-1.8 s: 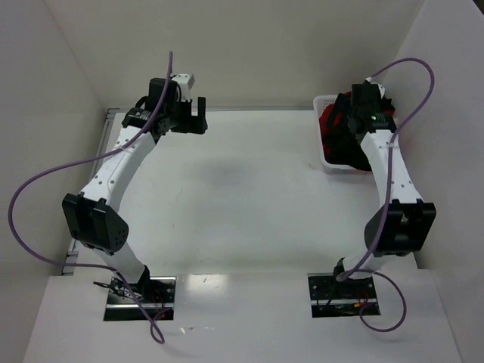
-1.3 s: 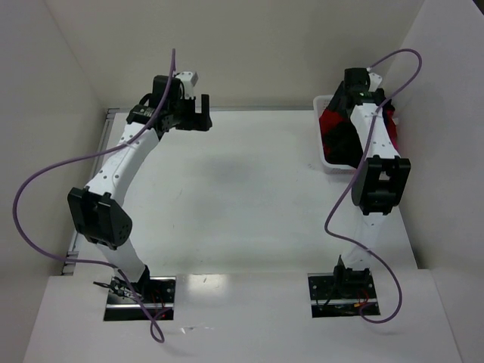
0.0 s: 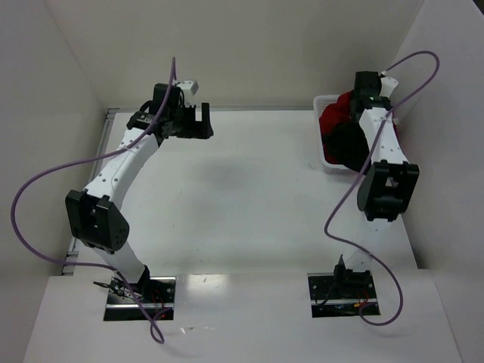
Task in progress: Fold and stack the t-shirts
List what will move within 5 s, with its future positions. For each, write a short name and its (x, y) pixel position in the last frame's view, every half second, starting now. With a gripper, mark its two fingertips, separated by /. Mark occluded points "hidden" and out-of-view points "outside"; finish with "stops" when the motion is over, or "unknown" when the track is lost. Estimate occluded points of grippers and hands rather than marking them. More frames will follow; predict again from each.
black t-shirt: (353, 138) (340, 107) (267, 155) (259, 176) (259, 184) (259, 192) (259, 197) (255, 185) (241, 147) (264, 149) (263, 169)
robot's left gripper: (190, 132)/(213, 133) (198, 134)/(219, 136) (194, 135)/(212, 144) (186, 143)/(206, 148) (181, 153)/(203, 157) (175, 165)/(198, 168) (172, 167)/(195, 169) (171, 169)/(193, 171) (180, 170)/(201, 173) (201, 138)/(216, 143) (224, 149)/(234, 157)
robot's right gripper: (365, 121)/(365, 121) (354, 77)/(354, 77) (276, 123)/(276, 123) (259, 155)/(264, 156) (261, 155)/(284, 156) (231, 160)/(252, 150) (228, 175)/(248, 164) (239, 176)/(240, 175) (240, 112)/(240, 112) (271, 97)/(271, 97) (270, 109)/(270, 109)

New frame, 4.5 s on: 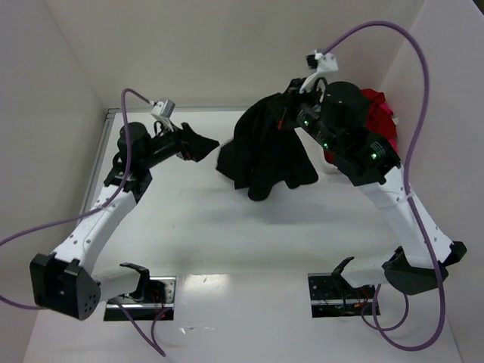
black t-shirt: (265, 149) (263, 170) (266, 160) (262, 165) (237, 152) (189, 124) (186, 141) (182, 151) (179, 148) (172, 143) (161, 140)
robot's left gripper: (203, 137)/(218, 142) (224, 150)/(234, 159) (240, 170)/(245, 179) (248, 169)/(251, 175) (225, 122)/(225, 122) (194, 52)/(194, 52) (166, 83)/(166, 83) (161, 93)/(161, 93) (161, 90)/(161, 90) (157, 88)/(157, 88) (148, 89)/(148, 89)
robot's right gripper: (269, 100)/(269, 100) (272, 108)/(272, 108) (276, 106)/(276, 106) (270, 112)/(270, 112) (269, 135)/(280, 134) (250, 146)/(275, 143) (244, 144)/(268, 141) (212, 158)/(232, 150) (171, 174)/(191, 162) (154, 191)/(177, 182) (142, 181)/(166, 175)

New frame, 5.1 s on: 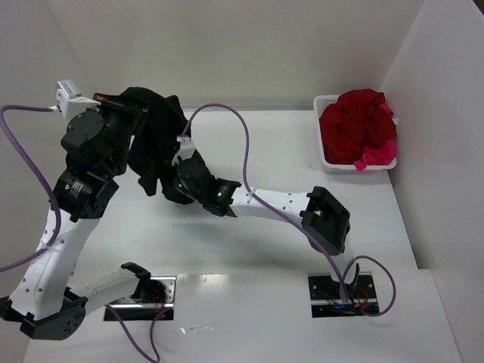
black t-shirt: (158, 140) (153, 142) (148, 147) (160, 150) (207, 163) (239, 158) (239, 153) (232, 155) (243, 149) (209, 156) (216, 189)
robot's left gripper: (146, 89)/(146, 89) (138, 91)/(138, 91) (136, 94)/(136, 94) (129, 103)/(131, 95) (139, 129)/(158, 111) (125, 134)/(144, 123) (144, 137)/(165, 127) (143, 142)/(164, 131) (137, 149)/(158, 138) (137, 152)/(159, 141) (143, 153)/(166, 142)
robot's right gripper: (139, 180)/(163, 174) (128, 163)/(148, 161) (126, 167)/(128, 167) (154, 159)/(154, 159) (204, 118)/(204, 118) (241, 131)/(241, 131) (201, 114)/(201, 114) (267, 127)/(267, 127) (214, 125)/(214, 125) (259, 159)/(259, 159) (248, 163)/(272, 170)

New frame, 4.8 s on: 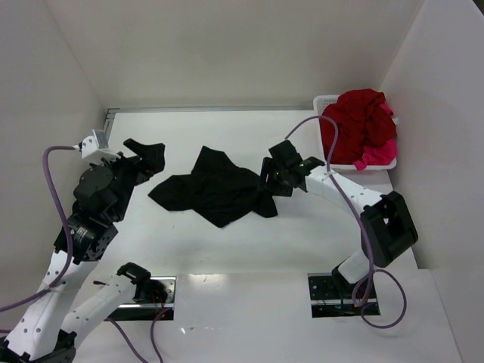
black t-shirt: (216, 189) (216, 189) (216, 189) (216, 189) (216, 190) (220, 185) (225, 179) (235, 170) (242, 165) stops
robot's left gripper: (140, 154)/(163, 143) (148, 162)/(172, 149) (134, 168)/(152, 149) (136, 168)/(153, 149) (132, 174)/(148, 156) (157, 180)/(174, 170) (192, 177)/(207, 171) (199, 168)/(216, 165) (180, 175)/(201, 171) (172, 182)/(193, 178) (177, 184)/(193, 178)
robot's right gripper: (258, 188)/(275, 193) (221, 146)/(245, 148) (198, 180)/(222, 174) (188, 198)/(209, 189) (205, 190)/(205, 190) (241, 134)/(241, 134) (248, 123)/(248, 123) (250, 97)/(250, 97) (258, 106)/(258, 106) stops

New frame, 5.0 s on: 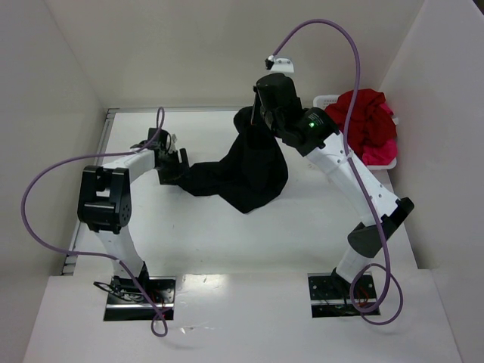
black t-shirt: (243, 167) (244, 166) (225, 124) (220, 111) (226, 108) (224, 114) (209, 140) (196, 176) (208, 191) (216, 200) (216, 200)
robot's left gripper: (177, 184)/(193, 178) (187, 179)/(187, 179) (135, 82)/(135, 82) (106, 64)/(106, 64) (96, 67)/(96, 67) (88, 67)/(88, 67) (93, 81)/(93, 81) (97, 100)/(97, 100) (139, 144)/(139, 144) (161, 134)/(161, 134) (162, 134)/(162, 134)
robot's right gripper: (258, 109)/(258, 109) (264, 105)/(264, 105) (300, 83)/(300, 83) (347, 78)/(347, 78) (362, 82)/(362, 82) (355, 87)/(355, 87) (317, 120)/(317, 120) (292, 166)/(292, 166) (290, 179)/(290, 179) (286, 167)/(301, 176) (227, 165)/(249, 163)

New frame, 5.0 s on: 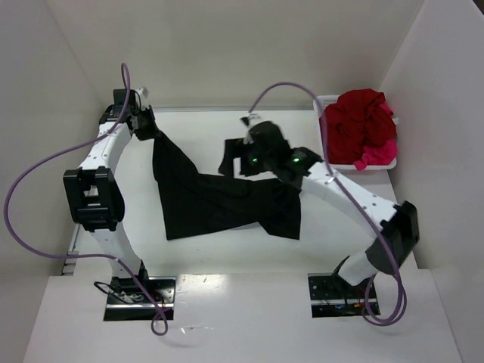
black t-shirt: (216, 200) (216, 200) (216, 200) (217, 199) (220, 191) (223, 135) (203, 113) (206, 133) (214, 135) (216, 162) (215, 190)
robot's left gripper: (162, 135)/(162, 135) (160, 140)/(160, 140) (159, 139)/(159, 139) (159, 139)/(159, 139) (154, 136)/(154, 136) (131, 90)/(131, 90) (109, 70)/(109, 70) (116, 82)/(116, 82) (111, 86)/(111, 86) (126, 107)/(126, 107) (151, 152)/(151, 152)
robot's right gripper: (220, 170)/(243, 166) (210, 223)/(228, 216) (209, 225)/(223, 218) (218, 222)/(218, 222) (229, 154)/(229, 154) (296, 80)/(296, 80) (322, 76)/(322, 76) (310, 81)/(310, 81) (328, 75)/(328, 75) (313, 91)/(313, 91) (269, 142)/(269, 142)

